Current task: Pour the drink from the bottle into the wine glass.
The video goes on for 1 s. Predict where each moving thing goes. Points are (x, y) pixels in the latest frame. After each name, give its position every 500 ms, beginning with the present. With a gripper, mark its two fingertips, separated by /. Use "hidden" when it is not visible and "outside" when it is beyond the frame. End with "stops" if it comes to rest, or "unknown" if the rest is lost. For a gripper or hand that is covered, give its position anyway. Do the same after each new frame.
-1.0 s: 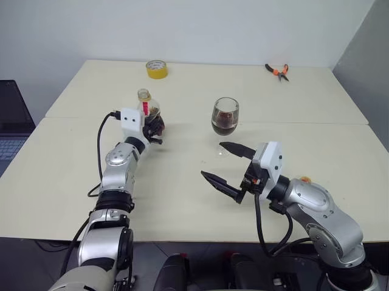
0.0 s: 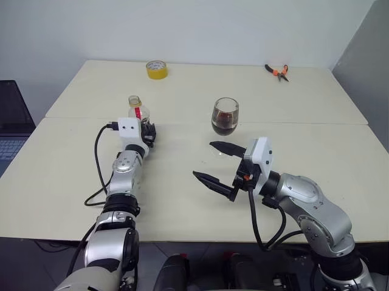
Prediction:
left gripper: (131, 121)/(153, 124) (120, 131)/(151, 133) (132, 144)/(161, 147)
right gripper: (193, 172)/(210, 143) (205, 170)/(223, 145) (241, 165)/(265, 157)

